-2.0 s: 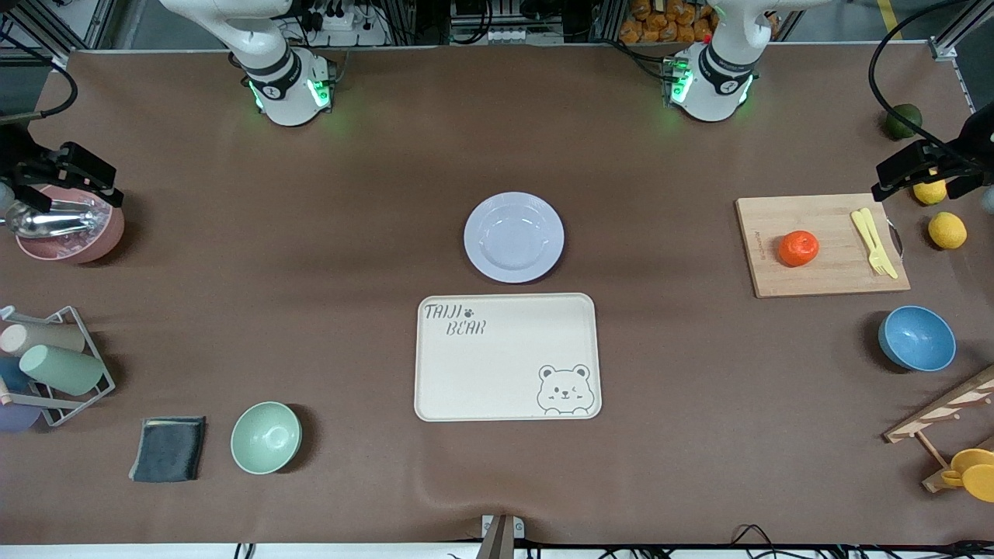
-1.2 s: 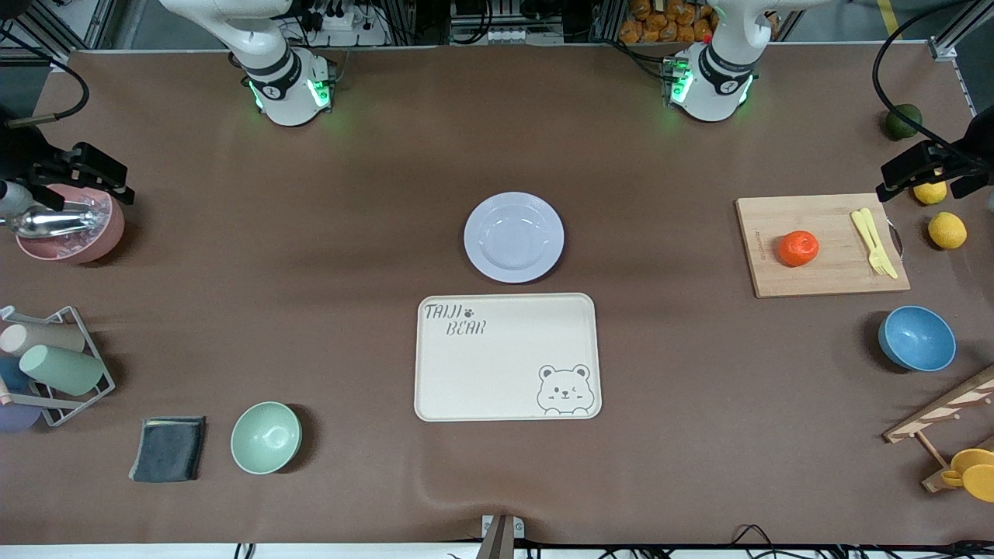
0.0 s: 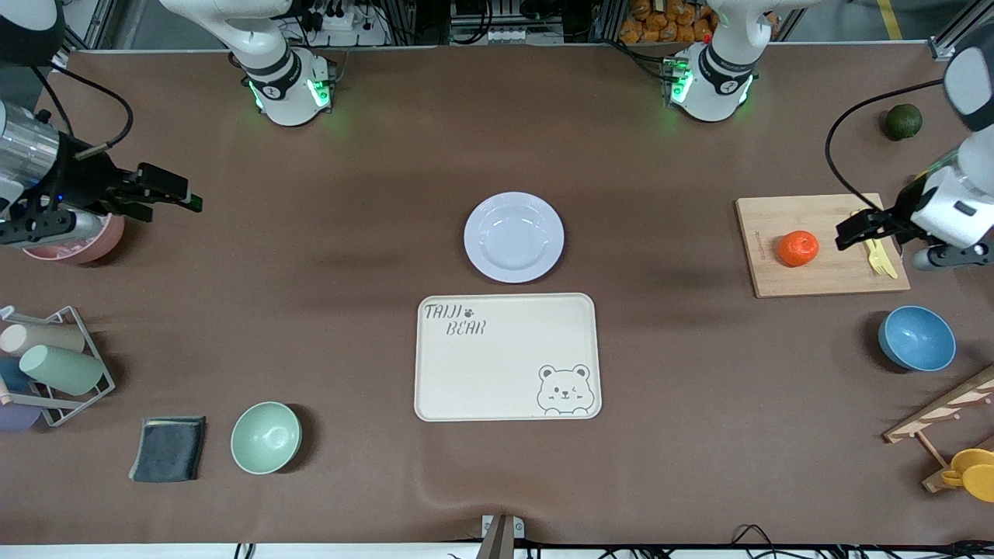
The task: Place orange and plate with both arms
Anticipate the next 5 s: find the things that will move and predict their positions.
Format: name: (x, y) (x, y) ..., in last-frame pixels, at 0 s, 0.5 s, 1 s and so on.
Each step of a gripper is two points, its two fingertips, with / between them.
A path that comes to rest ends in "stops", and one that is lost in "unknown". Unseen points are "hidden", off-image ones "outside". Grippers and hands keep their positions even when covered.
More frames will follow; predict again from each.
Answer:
orange: (797, 248) (797, 248) (797, 248) (797, 248) (796, 248) (785, 257) (763, 274) (681, 273) (565, 239) hidden hidden
robot's left gripper: (841, 246)/(895, 239) (804, 252)/(848, 244) (805, 260)/(847, 253) (795, 261)/(836, 253) (784, 259)/(823, 252) (777, 257)/(814, 250) (758, 274)/(788, 272) (668, 280)/(698, 276) (555, 244)/(583, 233) (506, 243)/(531, 229) (498, 255)/(529, 234)
robot's right gripper: (156, 216)/(201, 207) (205, 226)/(240, 221) (250, 242)/(278, 241) (309, 249)/(339, 248) (342, 236)/(374, 236) (360, 234)/(384, 231) (367, 237)/(391, 233) (367, 238)/(390, 235) (367, 238)/(391, 235) (367, 238)/(391, 235) (376, 234)/(401, 229)

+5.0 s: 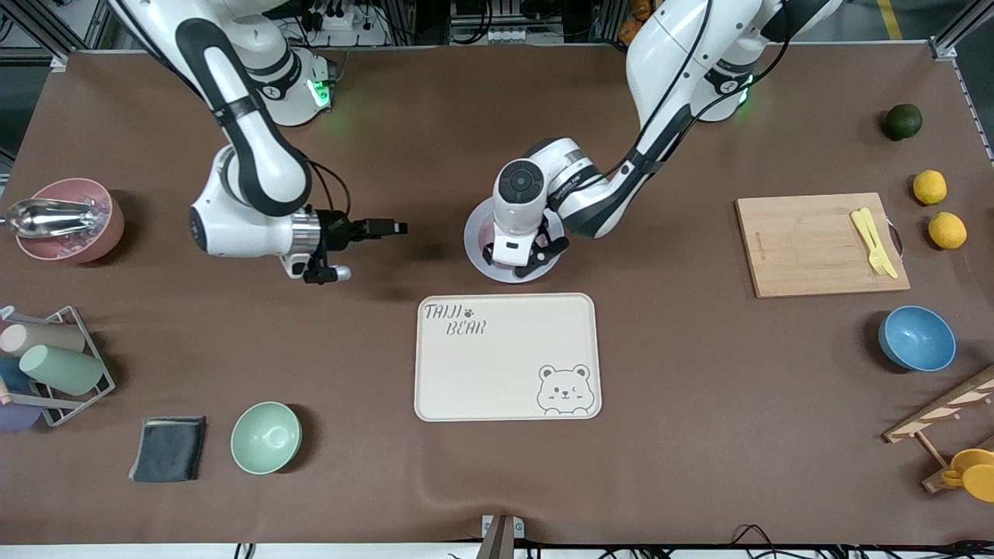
orange: hidden (511, 234) (511, 234) (511, 234) (513, 235) (519, 240) (524, 253) (537, 265) (512, 323) (503, 351) (504, 356)
pale lavender plate: (514, 236) (514, 236) (514, 236) (514, 236) (516, 237) (523, 240) (528, 242) (543, 255) (519, 313) (511, 341) (511, 345)
robot's left gripper: (498, 257)/(529, 236) (515, 290)/(547, 262) (575, 297)/(609, 267) (647, 262)/(696, 237) (765, 229)/(826, 218) (836, 206)/(901, 202) (846, 195)/(912, 192) stops
robot's right gripper: (380, 233)/(405, 229) (441, 223)/(467, 219) (454, 227)/(479, 223) (466, 230)/(489, 227) (479, 227)/(500, 225) (490, 234)/(500, 233) (498, 237)/(500, 237) (511, 250)/(513, 249) (487, 309)/(490, 308) (478, 333)/(480, 333) (477, 334)/(479, 334)

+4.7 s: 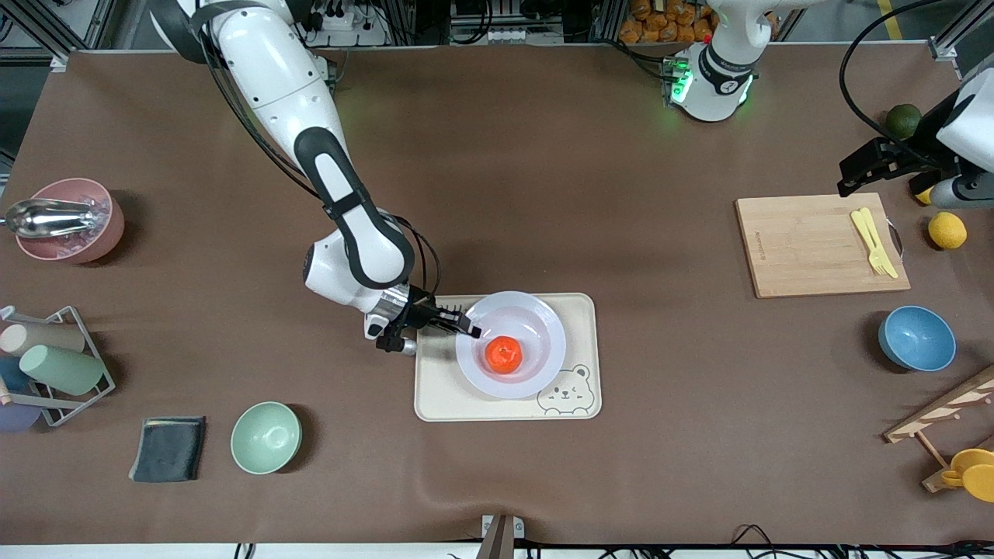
robot's left gripper: (843, 192)/(909, 189) (842, 192)/(908, 189) (838, 191)/(904, 188) (832, 189)/(898, 187) (830, 188)/(895, 187) (820, 187)/(885, 187) (819, 187)/(885, 187) (820, 187)/(886, 187) (828, 186)/(895, 185) stops
robot's right gripper: (477, 334)/(480, 334) (475, 335)/(482, 335) (444, 351)/(469, 351) (422, 367)/(450, 364) (409, 367)/(442, 363) (347, 357)/(384, 348) (243, 324)/(285, 315) (98, 262)/(150, 253) (35, 197)/(92, 198) (21, 191)/(85, 194) (22, 195)/(87, 197)

